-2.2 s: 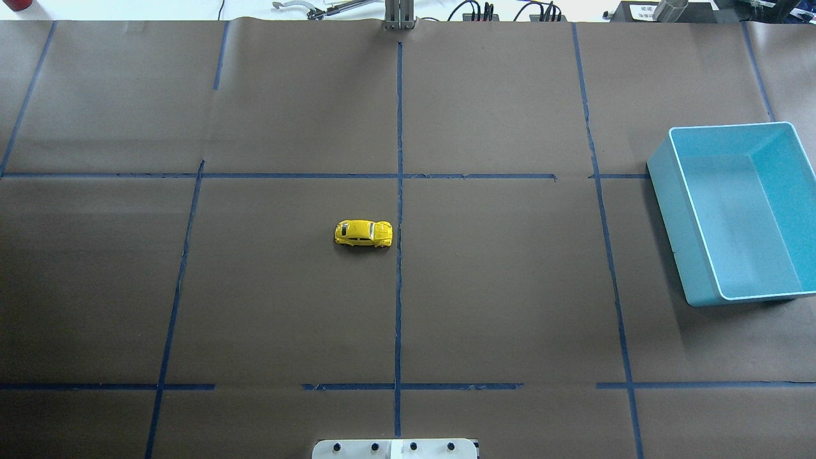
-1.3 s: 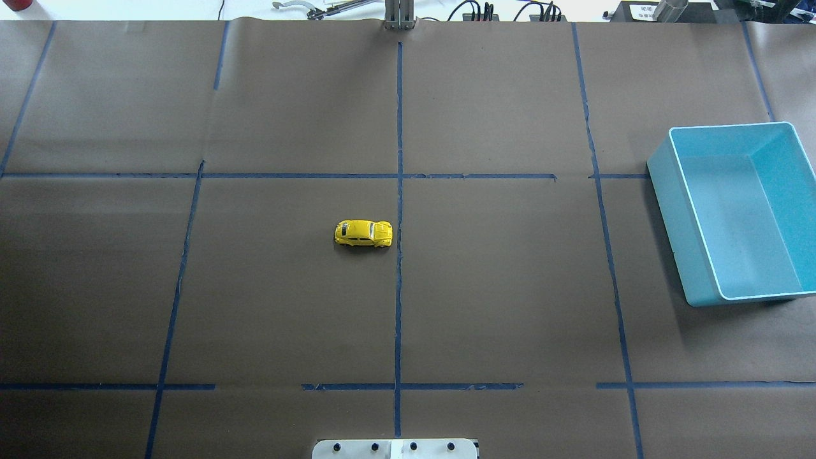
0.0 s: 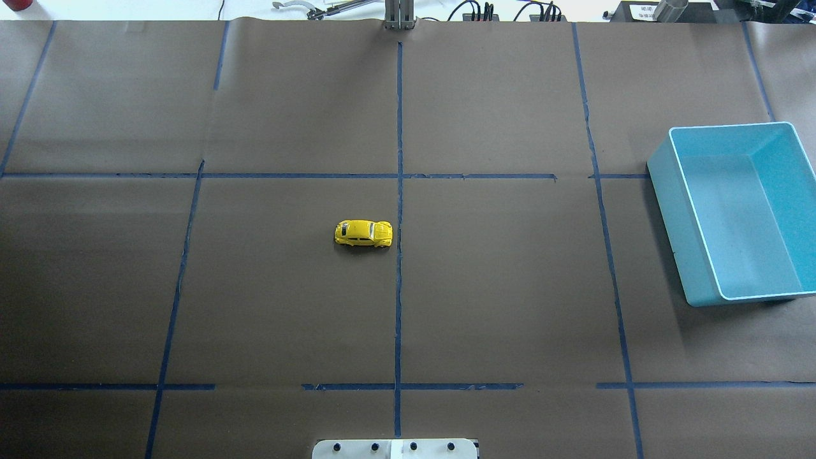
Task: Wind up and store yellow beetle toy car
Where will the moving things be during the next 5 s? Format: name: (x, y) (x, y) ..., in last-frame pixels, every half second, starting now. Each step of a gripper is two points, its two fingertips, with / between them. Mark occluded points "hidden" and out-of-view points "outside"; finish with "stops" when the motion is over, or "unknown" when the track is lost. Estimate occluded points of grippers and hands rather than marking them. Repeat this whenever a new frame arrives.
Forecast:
robot's left gripper: outside outside (14, 102)/(49, 132) (125, 122)/(151, 161) (224, 146)/(243, 190) (313, 195)/(328, 241) (363, 218)/(377, 264) (375, 213)/(384, 260) (380, 199)/(381, 245) (379, 209)/(376, 254) (380, 214)/(377, 258)

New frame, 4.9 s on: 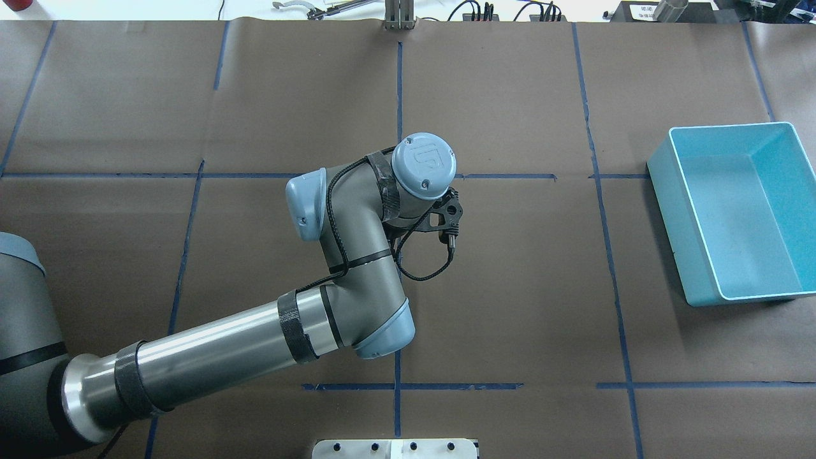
yellow beetle toy car: hidden hidden hidden hidden hidden hidden hidden hidden (430, 228) (429, 229) (407, 232)
robot's left gripper: (380, 214)/(377, 259) (380, 213)/(377, 257) (383, 212)/(379, 256) (383, 214)/(379, 255) (384, 219)/(381, 251) (384, 223)/(381, 247) (404, 214)/(401, 239) (434, 212)/(433, 237) (448, 214)/(449, 240) (444, 219)/(444, 244) (426, 220)/(426, 244)

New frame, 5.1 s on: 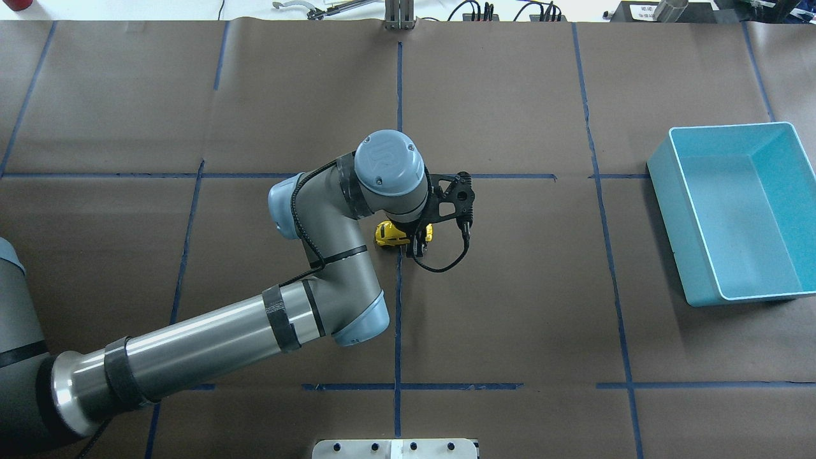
yellow beetle toy car: (404, 232) (382, 229) (351, 229) (410, 225) (530, 218) (625, 212) stops
robot's left gripper: (423, 219)/(423, 244) (394, 214)/(394, 238) (366, 216)/(366, 240) (316, 215)/(311, 259) (273, 222)/(264, 269) (226, 204)/(220, 253) (95, 174)/(99, 224) outside outside outside outside
robot's right gripper: outside outside outside outside outside outside outside outside outside (776, 166)/outside (701, 178)/(734, 139)

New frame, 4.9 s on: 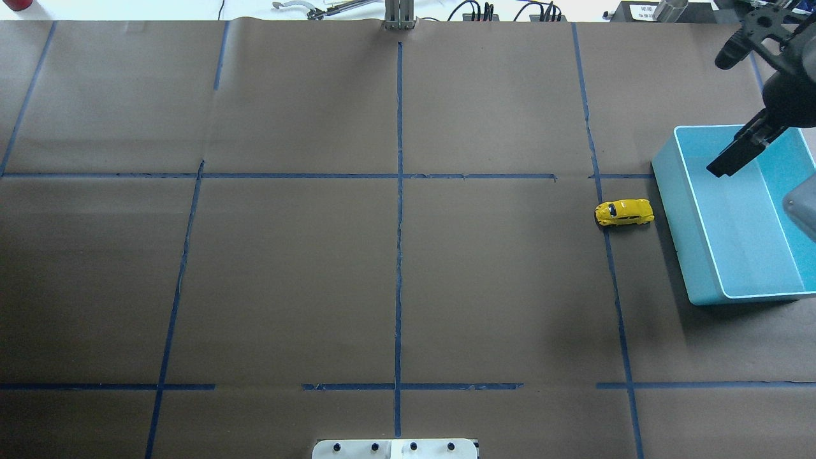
yellow beetle toy car: (625, 212) (625, 212) (625, 212) (625, 212) (625, 212) (625, 212) (625, 212) (625, 212) (624, 214) (622, 210) (642, 188)
robot's right gripper: (720, 173)/(757, 137) (654, 209)/(671, 162) (647, 224)/(644, 175) (652, 228)/(640, 183) (648, 230)/(636, 187) (636, 228)/(623, 187) (632, 227)/(620, 187) (631, 233)/(618, 194) (626, 233)/(615, 203) (619, 224)/(611, 204) (636, 207)/(628, 184)

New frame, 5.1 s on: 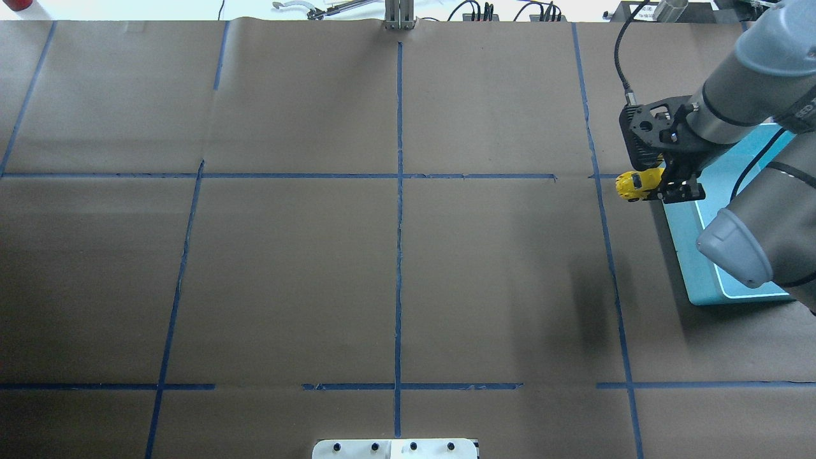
yellow beetle toy car: (646, 184) (716, 185) (769, 193) (763, 197) (749, 207) (728, 223) (727, 228) stops
robot's right gripper: (640, 204)/(632, 182) (723, 192)/(715, 167) (776, 209)/(765, 186) (765, 209)/(756, 187) (748, 220)/(741, 199) (725, 237)/(718, 217) (722, 241)/(715, 221) (735, 248)/(721, 207) (780, 218)/(774, 171) outside outside

